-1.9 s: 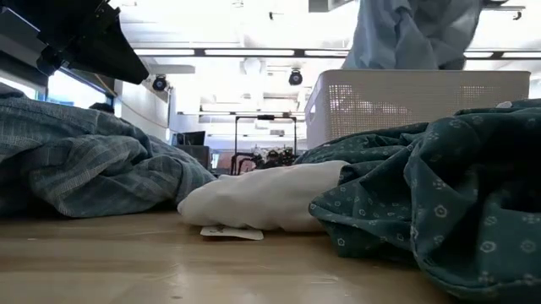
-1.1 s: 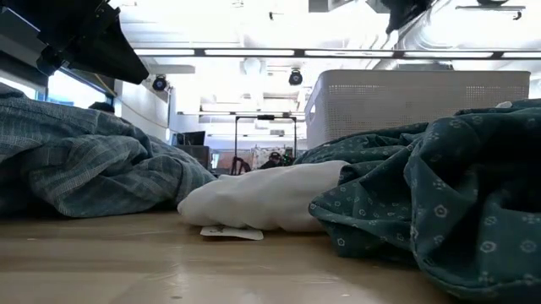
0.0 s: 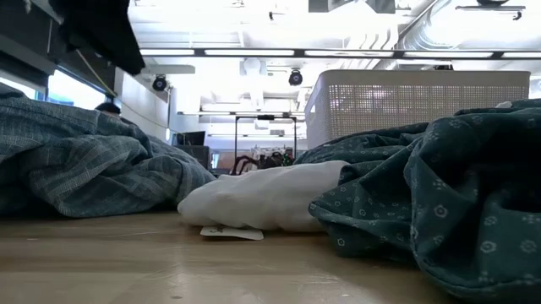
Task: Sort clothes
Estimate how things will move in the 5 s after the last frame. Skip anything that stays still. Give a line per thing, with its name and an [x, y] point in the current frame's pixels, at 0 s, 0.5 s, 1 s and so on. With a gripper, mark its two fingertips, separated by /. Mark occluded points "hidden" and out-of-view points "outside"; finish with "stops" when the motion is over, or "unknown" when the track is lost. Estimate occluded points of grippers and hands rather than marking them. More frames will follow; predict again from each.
blue plaid shirt: [89, 162] [89, 165] [89, 171] [152, 96] [279, 44] [327, 42] [346, 50] [359, 59] [356, 75] [357, 88] hidden
robot's left gripper: [141, 72]/[145, 67] [42, 140]/[52, 143] [70, 200]/[75, 201] outside outside outside outside outside outside outside outside
robot's right gripper: outside outside outside outside/[374, 4] outside outside/[355, 6] outside/[356, 4] outside/[356, 4] outside [344, 62]/[350, 72] [392, 147]/[401, 146]

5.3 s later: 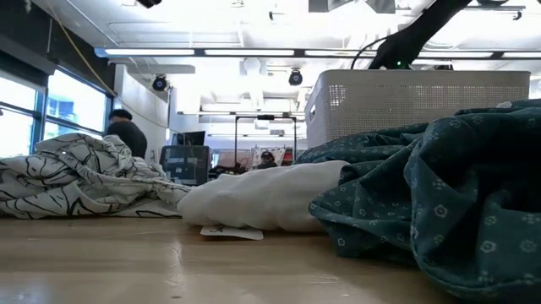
white sock with tag: [267, 198] [267, 198] [267, 198] [266, 201] [253, 164] [237, 69] [265, 26] [301, 28] [330, 30] hidden hidden
robot's left gripper: [154, 7]/[161, 4] outside [156, 46]/[163, 43] [263, 123]/[255, 108] [235, 191]/[231, 191] [237, 20]/[237, 20] outside outside [230, 26]/[233, 21] [231, 26]/[234, 21] [259, 92]/[261, 88]
robot's right gripper: [401, 173]/[408, 171] [384, 66]/[393, 70] outside outside outside outside outside outside outside [408, 26]/[417, 25] [385, 32]/[388, 43]

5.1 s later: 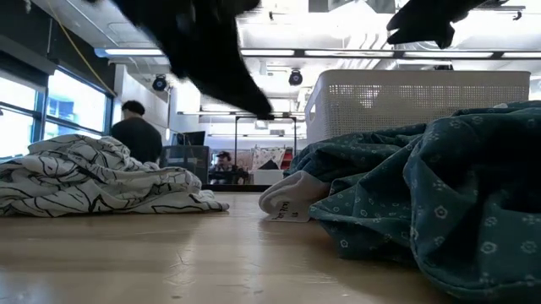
green patterned shirt: [444, 194] [444, 194] [389, 201] [314, 192] stops
plain white garment: [301, 195] [298, 201] [163, 177] [150, 155] [131, 171] stops
red sock: hidden hidden [210, 194] [175, 191] [169, 191] [158, 193] hidden hidden hidden hidden hidden
white shirt with black lines: [93, 181] [93, 181] [71, 179] [64, 179] stops
robot's left gripper: [268, 114]/[269, 112] [294, 202]/[291, 204] [182, 168]/[182, 169] [170, 117]/[170, 118] [193, 193]/[185, 199] [204, 91]/[203, 91] outside outside [207, 46]/[210, 42] [200, 33]/[204, 28] [200, 33]/[204, 28]
robot's right gripper: [386, 30]/[388, 42] [385, 33]/[385, 44] [384, 35]/[385, 47] [382, 31]/[383, 43] [382, 31]/[383, 43] [368, 12]/[366, 28] outside outside outside [412, 26]/[422, 22] [390, 29]/[401, 29]

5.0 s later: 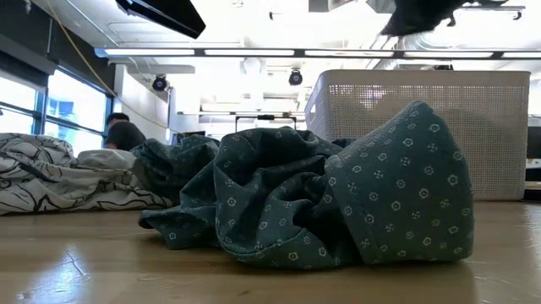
green patterned shirt: [316, 194] [316, 194] [315, 194] [309, 193] [278, 147] [304, 63] [412, 41] hidden hidden hidden hidden
plain white garment: [131, 171] [131, 171] [131, 171] [131, 171] [139, 174] [153, 179] stops
robot's left gripper: [200, 33]/[204, 28] [206, 40]/[212, 36] [149, 79]/[153, 78] [123, 63]/[127, 61] [116, 66]/[119, 64] [116, 59]/[120, 57] [121, 55]/[125, 53] [123, 54]/[127, 52] [124, 53]/[128, 50] [138, 47]/[144, 43] [162, 158]/[170, 160]
robot's right gripper: [384, 32]/[393, 33] outside/[317, 6] [250, 69]/[255, 78] [275, 218]/[282, 210] [268, 143]/[268, 144] outside outside [378, 41]/[379, 41] [405, 149]/[405, 149] [384, 94]/[391, 96] outside/[360, 11]

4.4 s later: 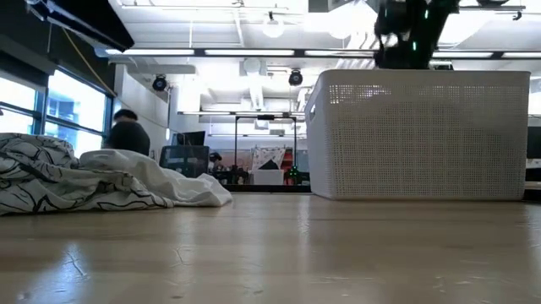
plain white garment: [154, 179] [154, 179] [194, 145] [244, 103] [199, 69] [295, 89] [373, 56] hidden hidden hidden hidden
robot's left gripper: [130, 48]/[135, 45] [161, 134]/[170, 135] [184, 184]/[185, 184] [267, 21]/[267, 21] outside [250, 7]/[250, 4] [245, 39]/[245, 36] [244, 41]/[245, 38] [242, 44]/[242, 41] [237, 47]/[238, 43] [232, 57]/[233, 54]
robot's right gripper: [393, 113]/[399, 113] [359, 11]/[361, 23] [357, 10]/[355, 24] [296, 60]/[297, 68] [235, 42]/[235, 43] [296, 6]/[296, 6] outside [428, 49]/[428, 49] [431, 152]/[431, 152] [428, 145]/[430, 143] [394, 79]/[399, 81]

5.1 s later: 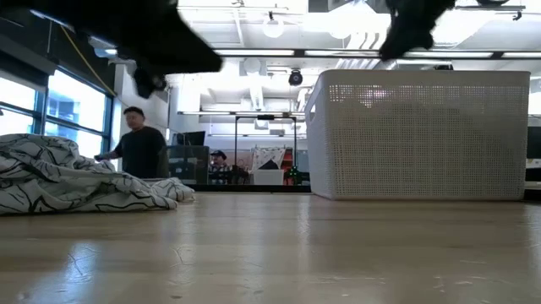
white shirt with black lines: [72, 180] [72, 181] [97, 185] [142, 170] [135, 151] [155, 174] [167, 180] [177, 170] [185, 161] [183, 163] [232, 152]
robot's left gripper: [221, 63]/[222, 60] [79, 155]/[81, 153] [94, 203]/[96, 203] [172, 75]/[172, 75] [168, 3]/[168, 2] [141, 163]/[152, 152] [167, 206]/[172, 205] [188, 137]/[189, 136] [208, 100]/[209, 99] [209, 99]/[211, 93] [169, 64]/[173, 54]
robot's right gripper: [382, 60]/[386, 64] outside/[352, 6] [336, 27]/[338, 32] [339, 30]/[341, 35] [314, 58]/[312, 63] [310, 86]/[308, 88] [300, 80]/[300, 84] [263, 115]/[263, 116] [214, 108]/[222, 119] [191, 195]/[197, 197] [237, 138]/[238, 138]

